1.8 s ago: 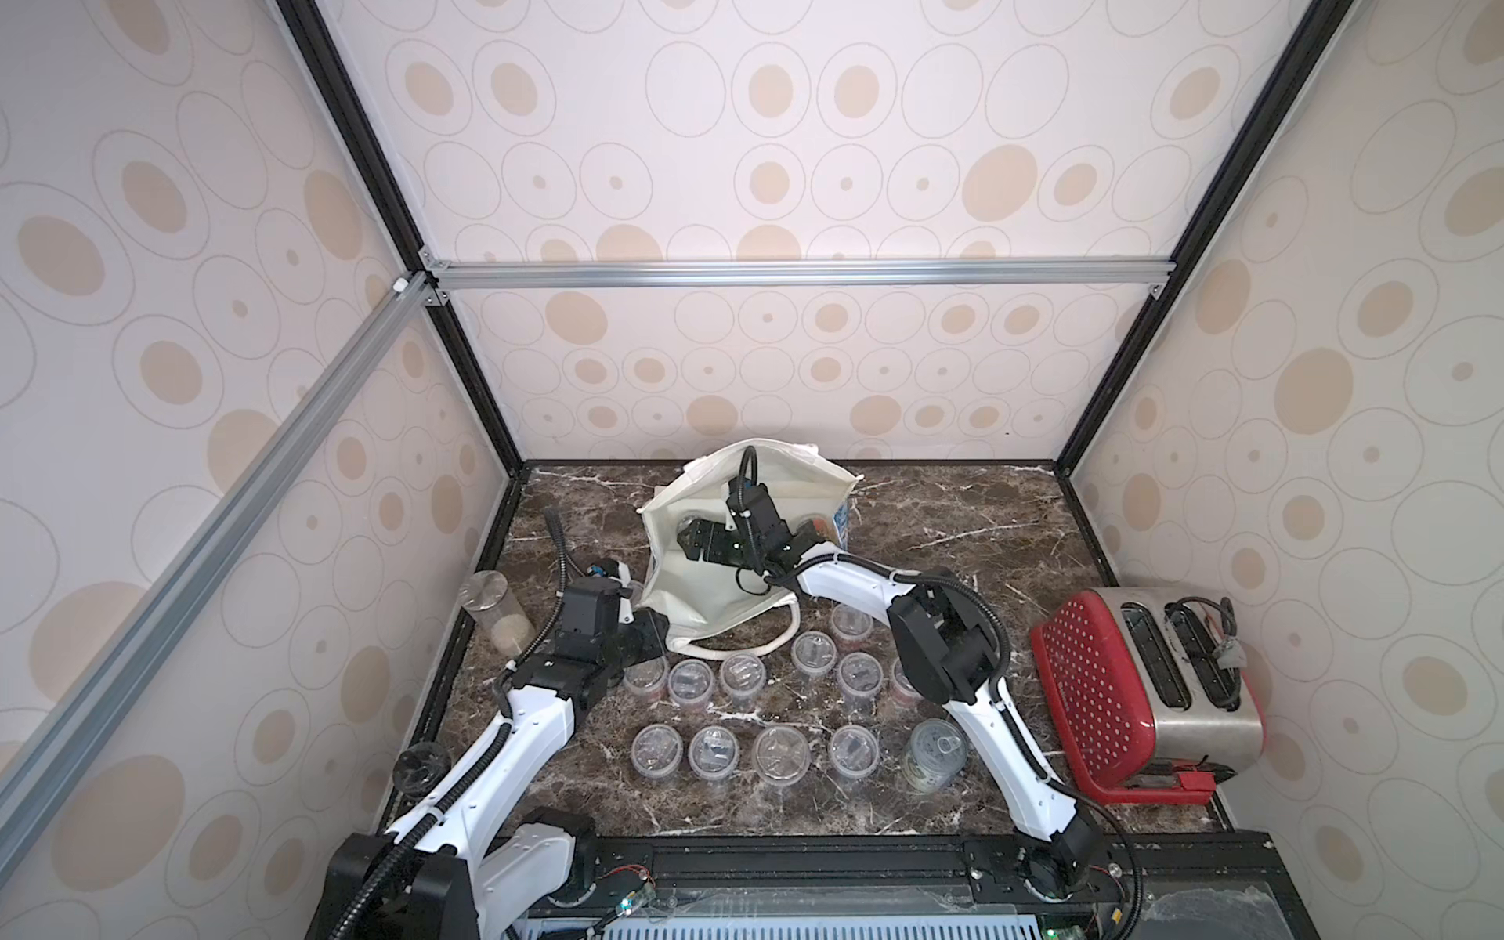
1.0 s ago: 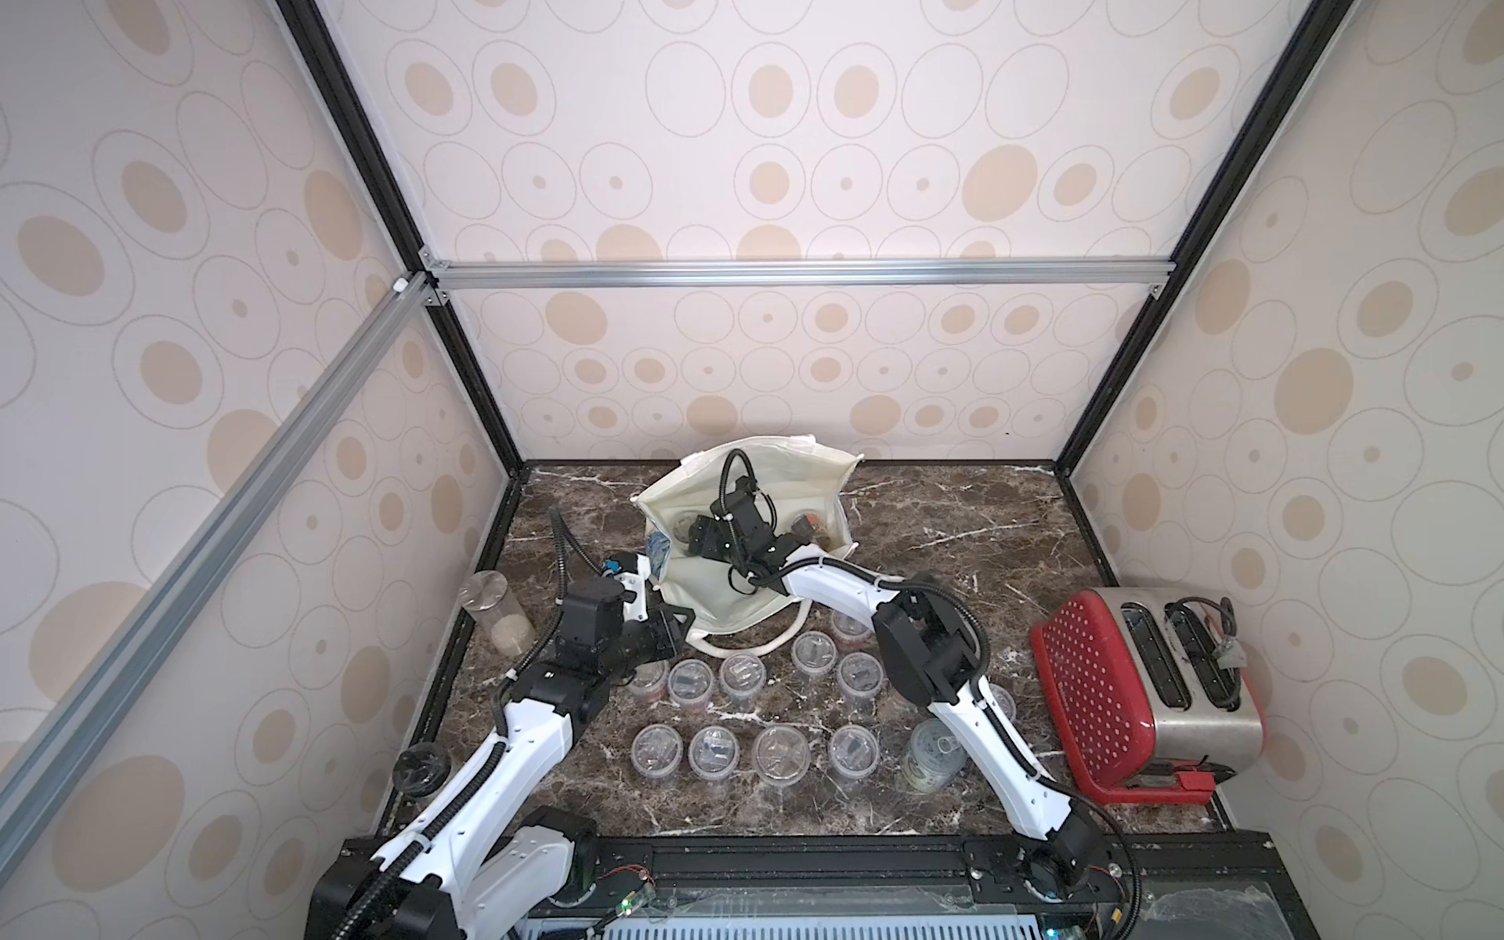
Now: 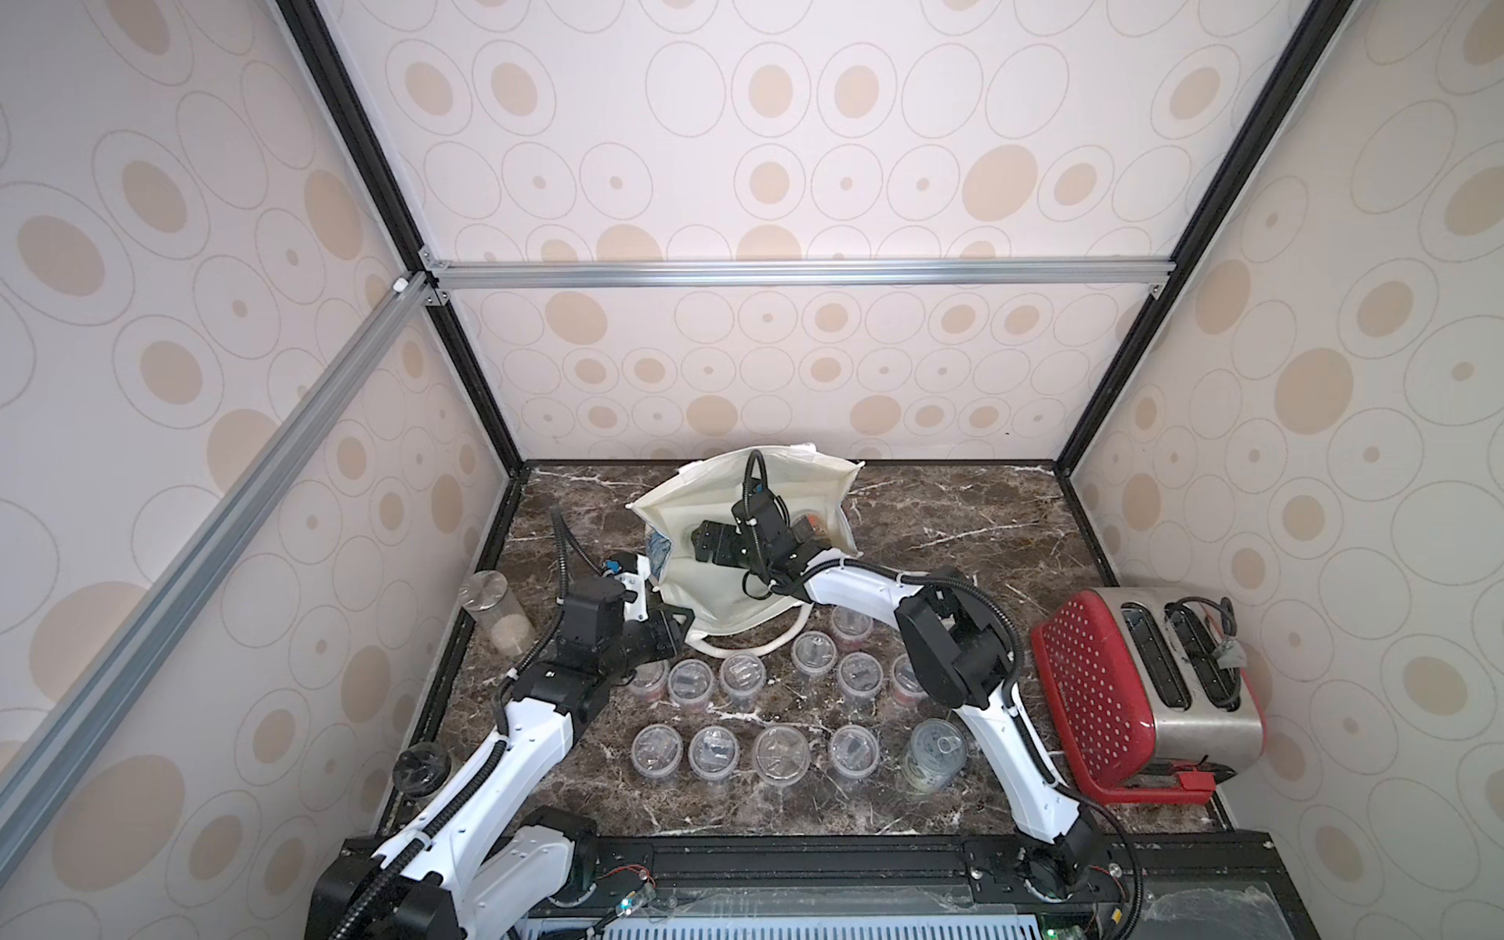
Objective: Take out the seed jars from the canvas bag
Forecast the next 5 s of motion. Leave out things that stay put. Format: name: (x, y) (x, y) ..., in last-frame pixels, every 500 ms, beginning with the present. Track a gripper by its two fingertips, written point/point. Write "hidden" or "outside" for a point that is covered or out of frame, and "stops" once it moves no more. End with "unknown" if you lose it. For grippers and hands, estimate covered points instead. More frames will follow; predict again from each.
seed jar with green label: (705, 538) (707, 543) (711, 545) (711, 523) (768, 516) (864, 539) (964, 580) (1002, 624) (1008, 630) (1008, 630) hidden
left gripper: (691, 611)/(689, 623) (691, 611)/(689, 623) (689, 611)/(687, 623) (684, 599)/(682, 611) (675, 584)/(676, 596) (672, 580)/(674, 592) (672, 580)/(674, 592) (673, 581)/(675, 593) (682, 587)/(684, 598) (707, 596)/(707, 608) (719, 617)/(719, 631)
right gripper: (698, 524)/(693, 557) (689, 531)/(684, 562) (699, 533)/(696, 562) (712, 512)/(702, 540) (773, 504)/(760, 532) (863, 531)/(864, 551) (950, 578)/(977, 584) (976, 617)/(1025, 619) (949, 594)/(996, 608) (853, 553)/(868, 592) (793, 545)/(804, 580)

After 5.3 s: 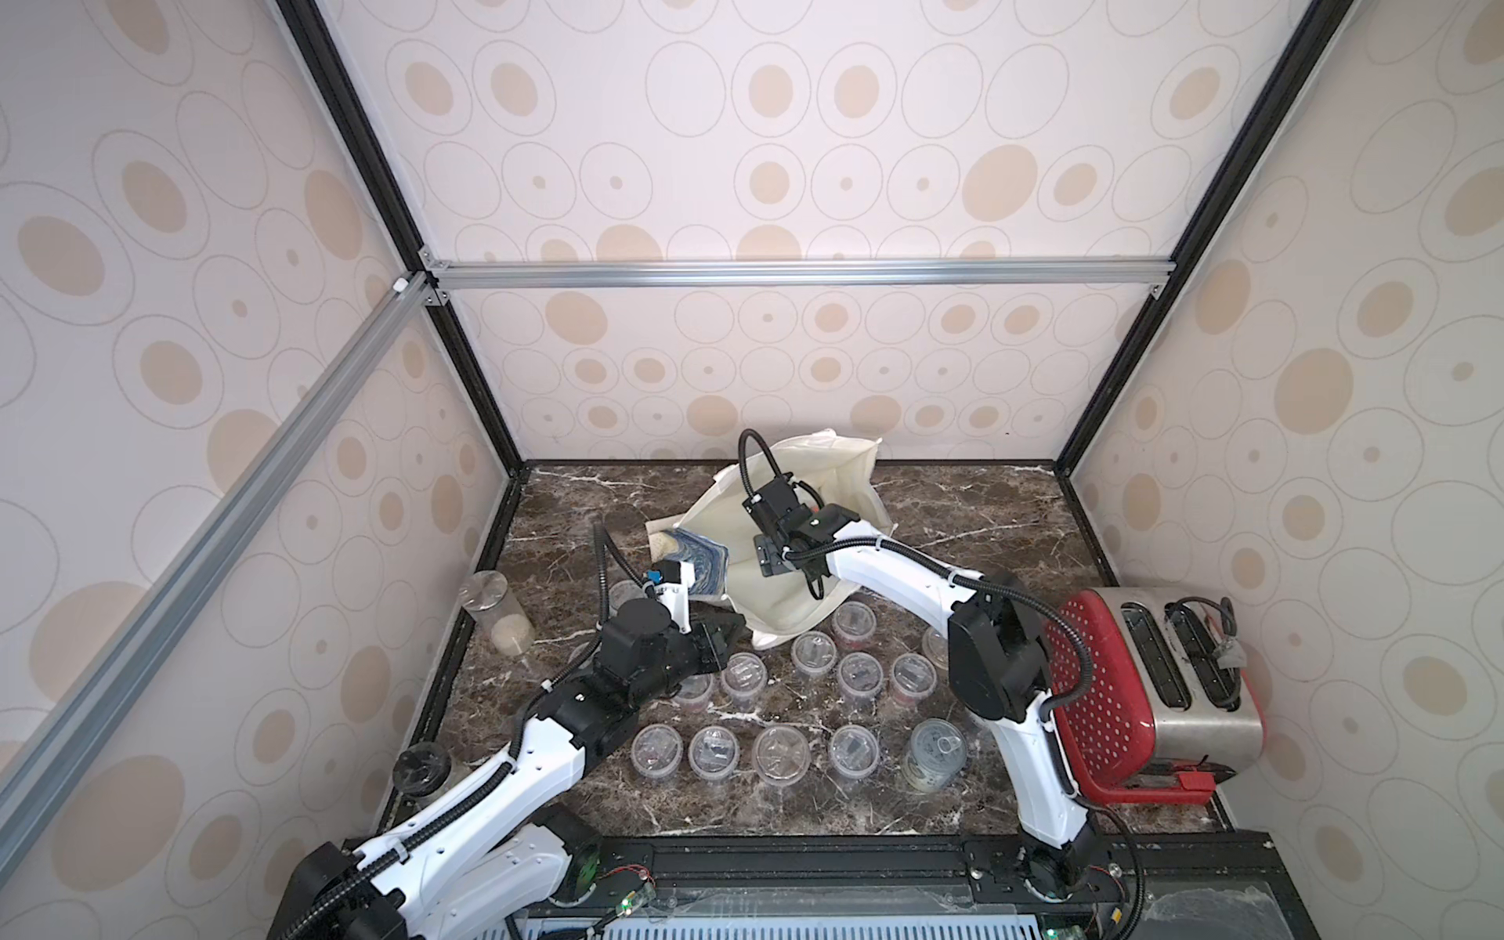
cream canvas bag: (778, 533) (785, 522) (796, 514) (803, 512) stops
left gripper: (726, 630)/(726, 644) (738, 625)/(743, 647) (757, 598)/(761, 625) (768, 565)/(769, 595) (750, 571)/(754, 600) (750, 573)/(754, 601) (754, 573)/(759, 602) stops
right gripper: (757, 540)/(766, 573) (770, 529)/(777, 561) (775, 522)/(777, 554) (768, 520)/(771, 553) (781, 510)/(791, 540) (785, 510)/(798, 540) (778, 529)/(790, 557) (778, 526)/(794, 555) (788, 519)/(806, 547) stops

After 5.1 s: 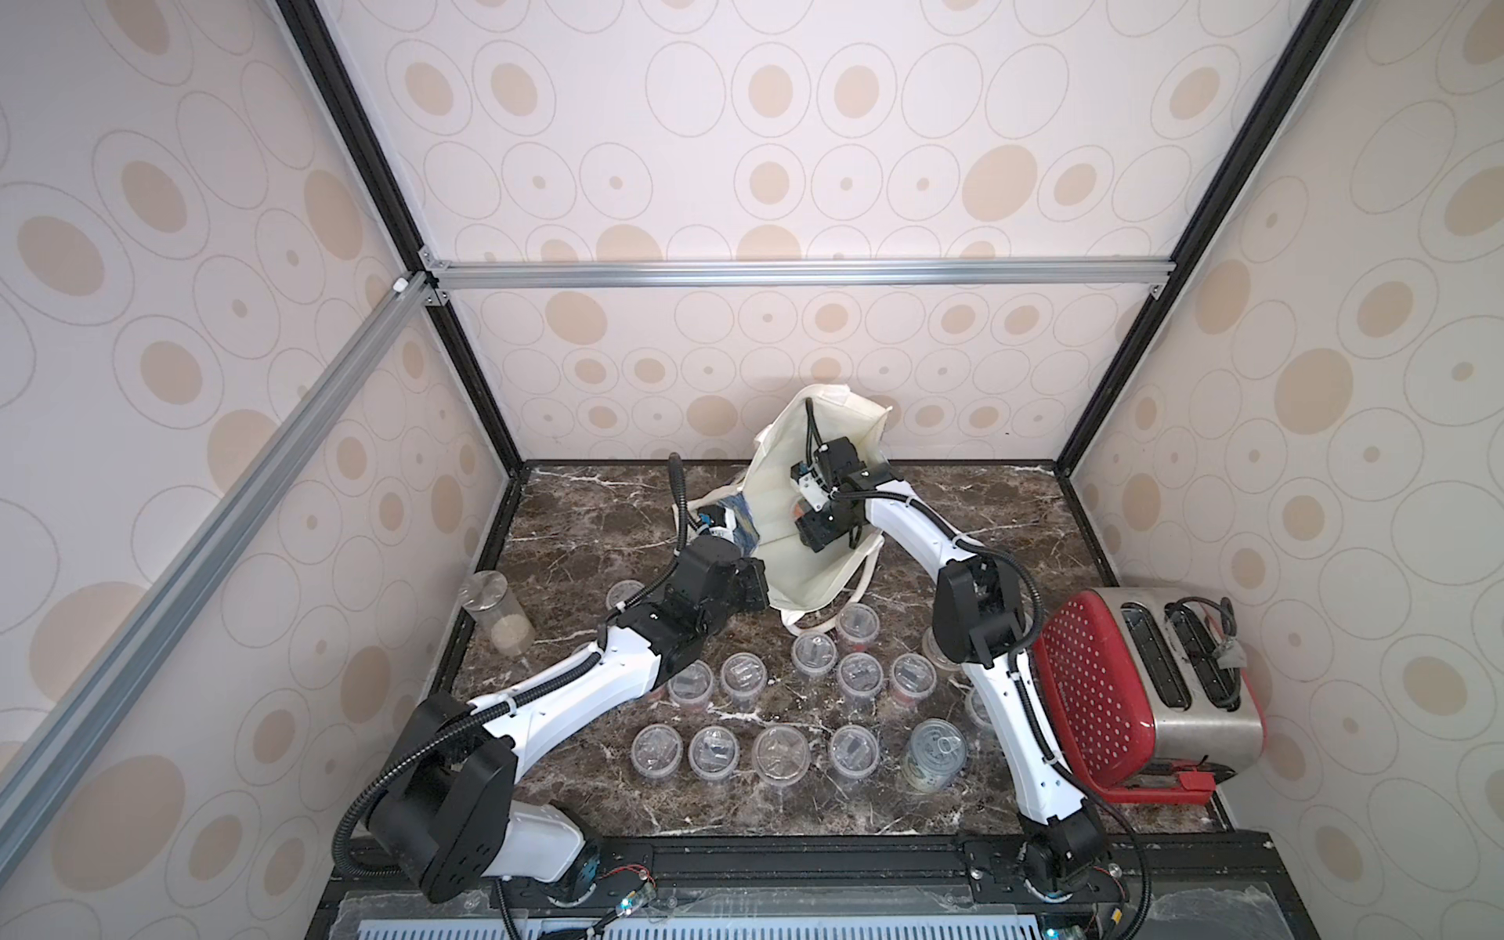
seed jar with orange label: (808, 512) (803, 508) (798, 504) (794, 517) (797, 533) (773, 557) (766, 559) (757, 555) (759, 561) (761, 568) (766, 571)
left gripper: (764, 566)/(768, 595) (777, 557)/(777, 588) (789, 547)/(785, 582) (785, 538)/(775, 576) (771, 533)/(750, 573) (778, 543)/(766, 580) (785, 548)/(766, 580) (778, 545)/(766, 576) (771, 547)/(761, 585) stops
right gripper: (797, 519)/(815, 548) (795, 518)/(811, 543) (792, 517)/(807, 539) (797, 529)/(794, 555) (811, 531)/(792, 562) (787, 552)/(771, 585) (794, 555)/(773, 592) (804, 559)/(792, 616) (790, 559)/(780, 606) (774, 559)/(767, 596) (771, 557)/(764, 592)

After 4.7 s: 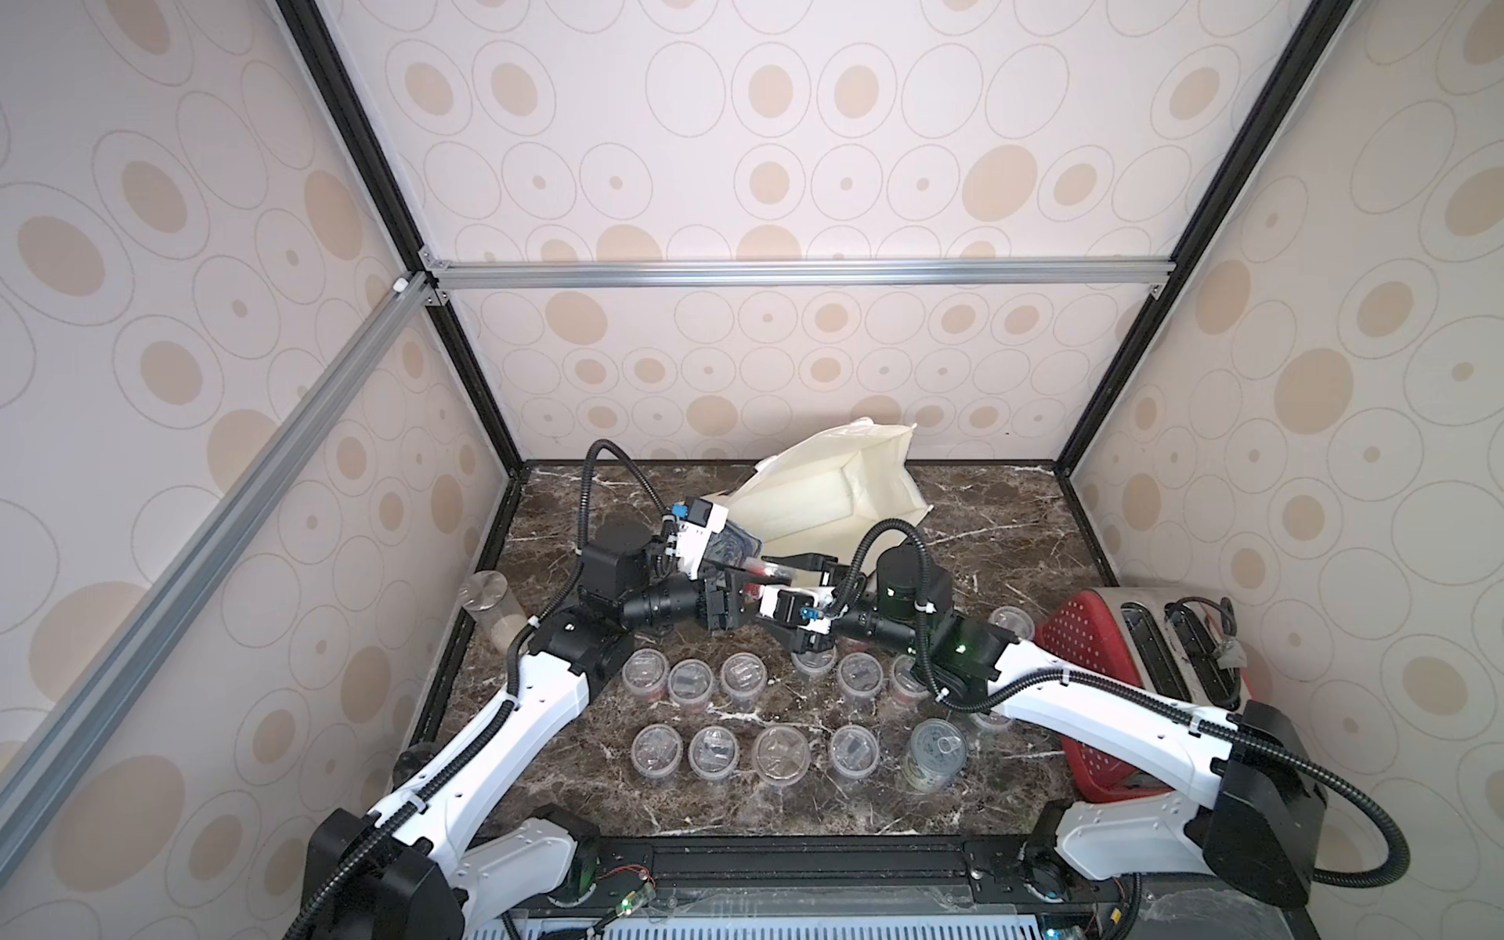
seed jar with orange label: (761, 571) (804, 562) (874, 544) (910, 532) (948, 520) (973, 522) hidden hidden hidden hidden hidden
left gripper: (761, 550)/(754, 599) (765, 549)/(752, 595) (769, 551)/(752, 584) (765, 550)/(749, 585) (762, 550)/(748, 586) (780, 563)/(763, 602) (810, 585)/(786, 628) (805, 591)/(783, 632) (802, 595)/(780, 637) (801, 599)/(777, 642) (799, 603)/(774, 648)
right gripper: (768, 559)/(761, 592) (804, 549)/(796, 582) (869, 534)/(861, 563) (908, 522)/(903, 551) (944, 510)/(941, 538) (964, 517)/(965, 547) (964, 534)/(967, 566) (956, 543)/(960, 572) (952, 553)/(958, 581) (948, 562)/(957, 590) (945, 572)/(957, 600)

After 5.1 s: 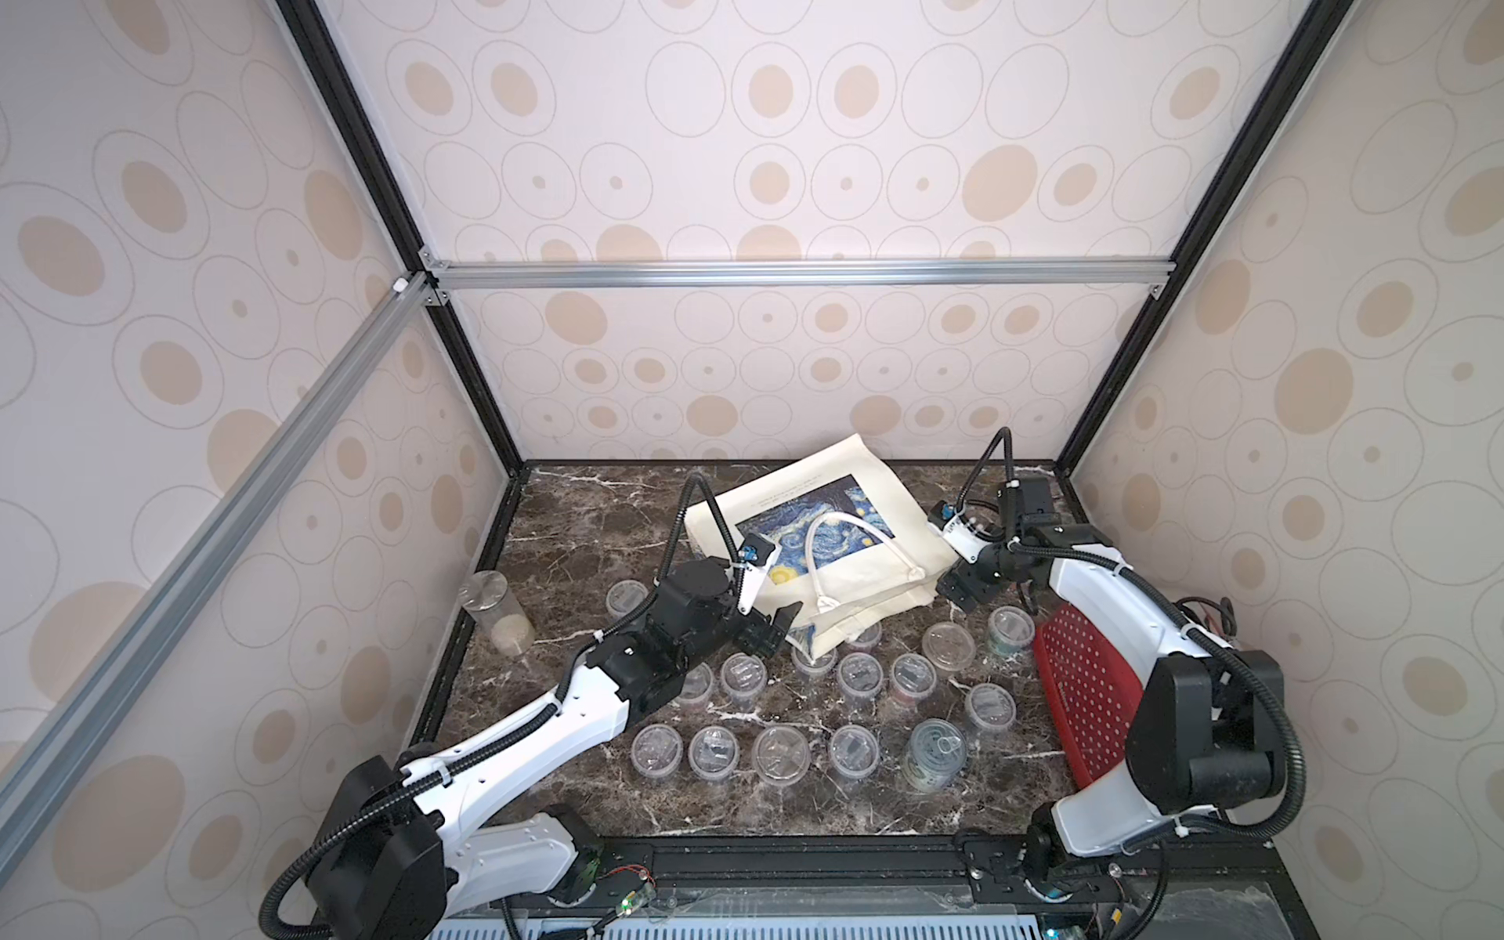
cream canvas bag: (825, 540) (836, 543) (848, 545) (858, 548) (861, 550) (864, 552) (860, 544) (851, 530) (842, 516) (839, 505) (841, 499)
clear lidded seed jar: (860, 632) (859, 634) (858, 635) (856, 637) (849, 640) (841, 643) (837, 645) stops
left gripper: (799, 604)/(773, 649) (800, 604)/(777, 647) (801, 604)/(782, 645) (799, 595)/(784, 635) (787, 552)/(777, 592) (775, 508)/(771, 548) (765, 498)/(761, 538) (756, 505)/(750, 545) (746, 512)/(738, 552) (745, 508)/(736, 548) (741, 481)/(742, 521)
right gripper: (945, 573)/(956, 602) (954, 555)/(960, 580) (965, 535)/(963, 557) (970, 521)/(965, 540) (953, 529)/(958, 550) (936, 538)/(952, 561) (929, 535)/(947, 557) (927, 527)/(943, 545) (925, 518)/(939, 533) (919, 508)/(933, 522) (914, 494)/(929, 522)

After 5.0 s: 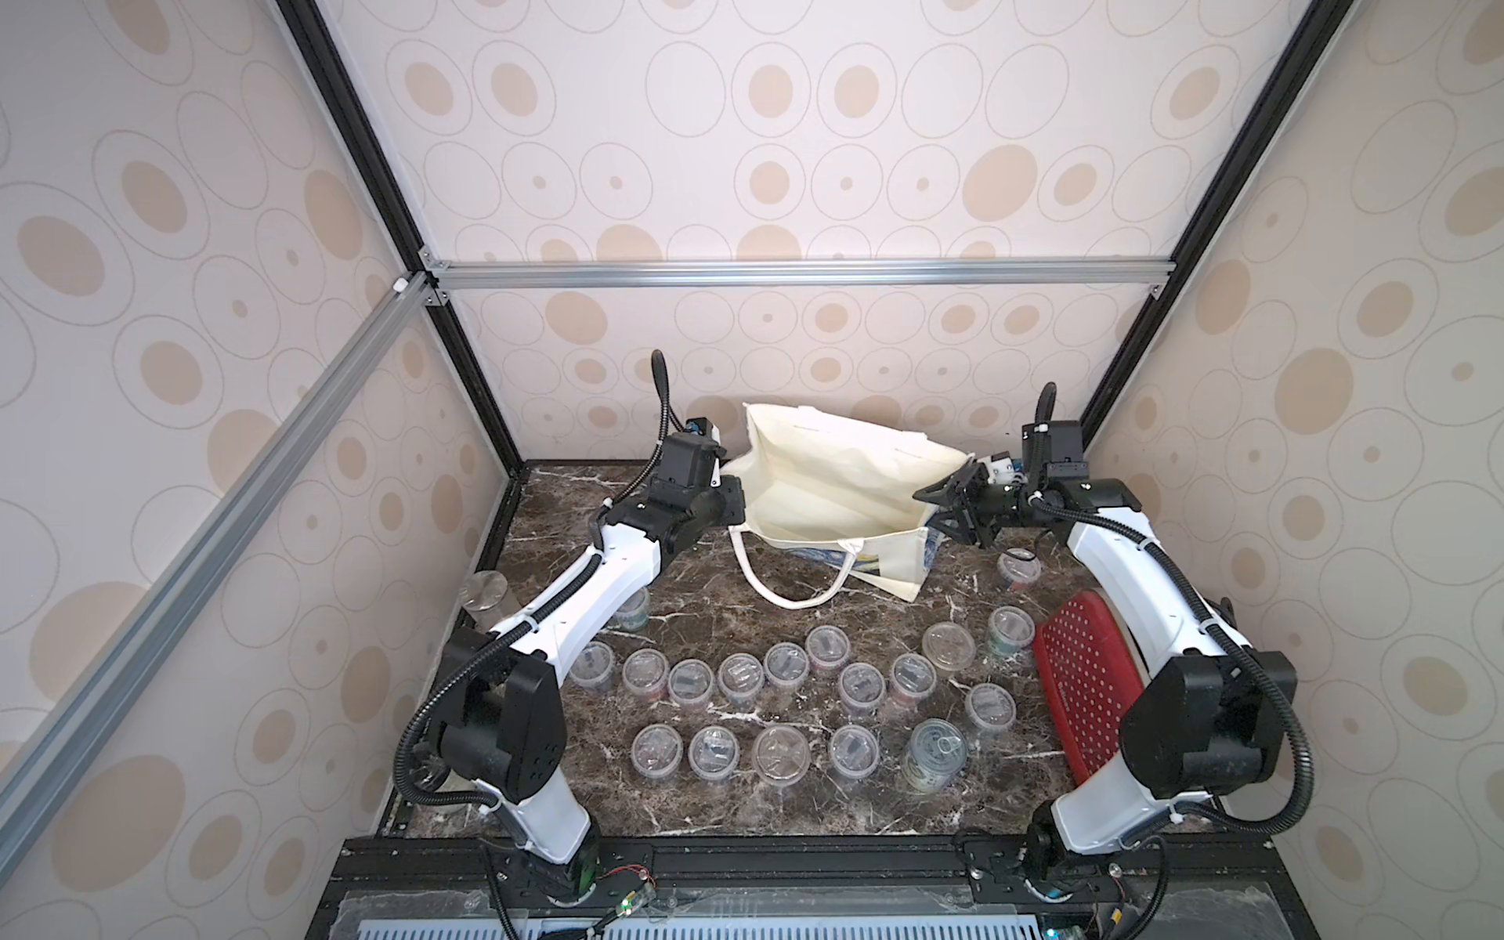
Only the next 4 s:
left gripper: (740, 479)/(743, 519) (729, 454)/(743, 491) (714, 470)/(723, 509) (700, 487)/(703, 526) (651, 581)/(661, 617) (635, 608)/(645, 647) (635, 605)/(643, 644) stops
right gripper: (914, 493)/(928, 522) (928, 482)/(947, 515) (936, 520)/(953, 557) (944, 559)/(958, 598) (962, 607)/(966, 645) (964, 626)/(963, 665) (959, 616)/(956, 655) (953, 602)/(950, 638) (949, 595)/(947, 630)

